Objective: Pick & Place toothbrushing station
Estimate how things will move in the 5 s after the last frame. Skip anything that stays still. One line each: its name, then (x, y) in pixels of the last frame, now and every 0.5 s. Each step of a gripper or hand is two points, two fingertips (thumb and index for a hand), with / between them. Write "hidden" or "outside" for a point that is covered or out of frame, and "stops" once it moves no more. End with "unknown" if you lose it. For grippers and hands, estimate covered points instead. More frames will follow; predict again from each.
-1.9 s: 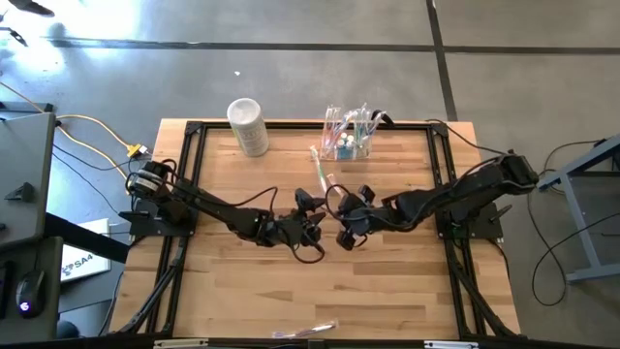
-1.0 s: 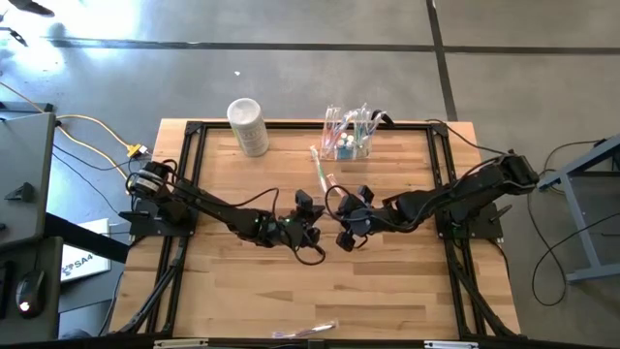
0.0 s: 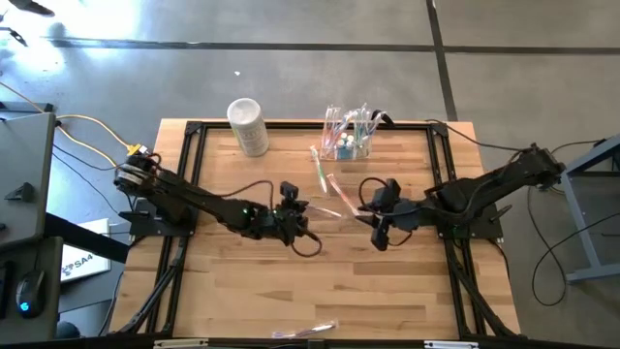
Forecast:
wrapped purple toothbrush: (323, 210) (320, 187) (318, 164) (319, 199) (322, 219) (325, 217) (326, 217) (327, 217) (328, 215) (328, 212) (328, 207)
robot's left gripper: (309, 203)/(309, 204) (319, 192)/(319, 194) (317, 170)/(317, 171) (318, 211)/(317, 212) (322, 225)/(321, 226) (326, 223)/(324, 224) (327, 223)/(326, 224) (330, 220)/(328, 223) (335, 213)/(324, 227) (339, 204)/(331, 220) (338, 209)/(335, 217)
robot's right gripper: (356, 217)/(359, 210) (365, 220)/(367, 215) (357, 215)/(359, 211) (339, 214)/(340, 208) (333, 227)/(336, 209) (326, 222)/(329, 203) (322, 220)/(323, 209) (322, 217)/(322, 216) (325, 219)/(325, 218) (328, 215)/(328, 214) (328, 214)/(328, 213)

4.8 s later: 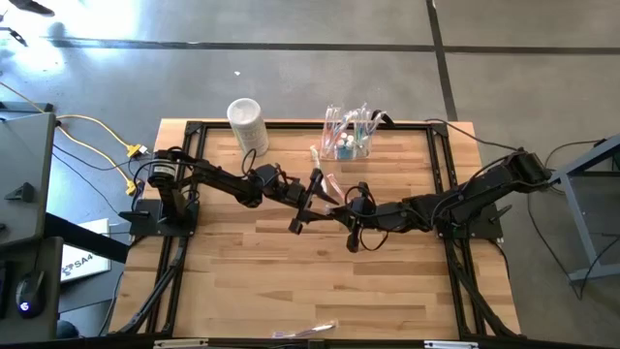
wrapped purple toothbrush: (328, 209) (327, 203) (325, 196) (316, 168) (317, 133) (326, 123) (331, 123) (332, 125) (332, 127) stops
robot's left gripper: (339, 206)/(333, 220) (337, 213)/(336, 214) (336, 215)/(336, 216) (325, 168)/(325, 168) (322, 137)/(322, 138) (332, 120)/(332, 120) (334, 119)/(334, 119) (332, 119)/(332, 119) (335, 119)/(336, 119) (335, 124)/(335, 124) (335, 127)/(335, 128)
robot's right gripper: (328, 214)/(328, 213) (328, 215)/(328, 214) (330, 219)/(333, 209) (341, 218)/(345, 208) (342, 218)/(346, 210) stops

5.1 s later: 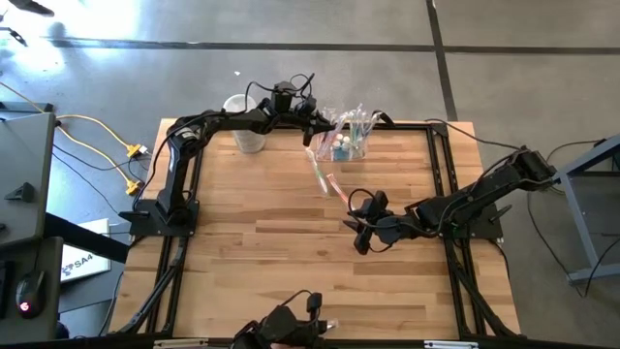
robot's left gripper: (335, 127)/(335, 128) (332, 134)/(332, 134) (332, 135)/(332, 137) (332, 135)/(332, 138) (331, 134)/(331, 141) (329, 132)/(330, 140) (323, 127)/(324, 138) (295, 159)/(294, 170) (308, 168)/(304, 180) (313, 165)/(310, 177) (316, 166)/(314, 177)

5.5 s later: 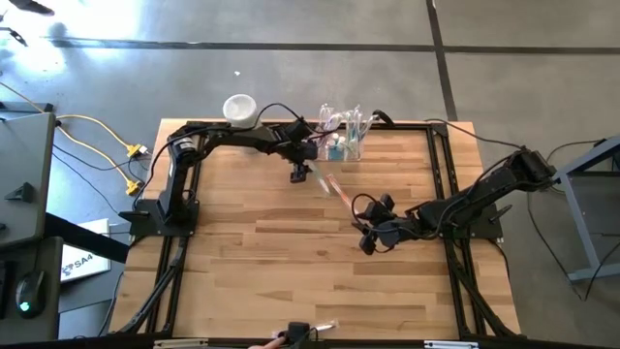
wrapped green toothbrush: (317, 174) (319, 174) (314, 174) (312, 176) (308, 189) (306, 206) (309, 216) (314, 217) (320, 215) (324, 215) (327, 215)
wrapped lilac and white toothbrush: (305, 331) (298, 333) (290, 335) stops
hand on the left: (277, 347)/(284, 338) (271, 347)/(276, 338) (264, 347)/(266, 343) outside outside outside outside outside outside outside outside
robot's left gripper: (312, 160)/(312, 171) (307, 160)/(307, 171) (296, 163)/(296, 173) (289, 178)/(289, 178) (288, 178)/(288, 178) (295, 187)/(295, 187) (306, 209)/(306, 209) (309, 210)/(309, 210) (316, 203)/(316, 203) (325, 209)/(325, 209) (326, 210)/(325, 210)
robot's right gripper: (353, 224)/(356, 217) (352, 226)/(356, 219) (353, 227)/(357, 220) (354, 229)/(357, 222) (354, 229)/(358, 222) (349, 224)/(353, 218) (337, 234)/(338, 227) (336, 237)/(337, 221) (331, 231)/(335, 216) (330, 230)/(333, 217) (332, 224)/(332, 223)

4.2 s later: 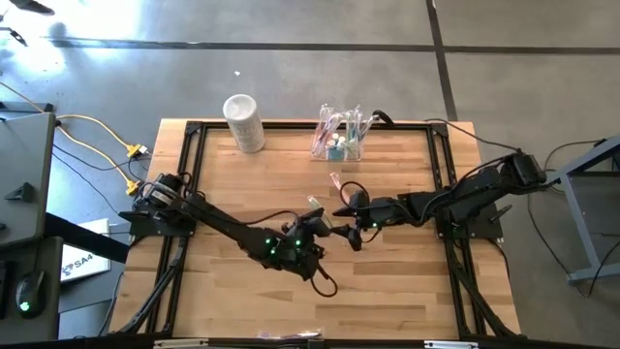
wrapped green toothbrush: (323, 214) (325, 215) (328, 215) (331, 206) (338, 201) stops
robot's left gripper: (323, 208)/(323, 208) (325, 209)/(325, 209) (328, 214)/(327, 214) (323, 207)/(318, 210) (315, 195)/(313, 212) (329, 196)/(327, 214) (335, 192)/(335, 210) (337, 187)/(337, 205) (341, 187)/(341, 205) (343, 190)/(343, 206) (343, 197)/(343, 198)
robot's right gripper: (330, 230)/(333, 216) (331, 229)/(332, 222) (332, 225)/(332, 224) (336, 218)/(336, 217) (341, 211)/(342, 210) stops

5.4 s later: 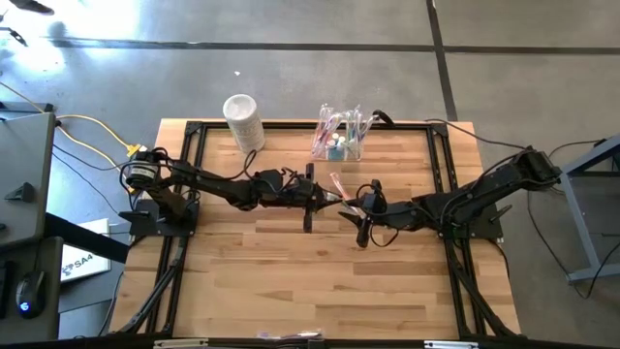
wrapped green toothbrush: (340, 202) (326, 182) (304, 122) (317, 124) (322, 126) (324, 127) (325, 129) (327, 132) stops
robot's left gripper: (343, 199)/(343, 199) (333, 183)/(334, 183) (305, 117)/(305, 117) (317, 121)/(318, 121) (317, 123)/(317, 123) (318, 130)/(320, 133) (315, 126)/(321, 137) (317, 122)/(324, 136) (324, 113)/(330, 129) (315, 124)/(320, 140) (318, 156)/(316, 175)
robot's right gripper: (339, 212)/(341, 204) (351, 205)/(356, 192) (353, 204)/(358, 192) (353, 204)/(358, 192) (353, 205)/(358, 194) (353, 206)/(358, 194) (353, 206)/(358, 194) (350, 204)/(356, 193) (349, 195)/(357, 187) (343, 202)/(351, 195) (348, 203)/(349, 202)

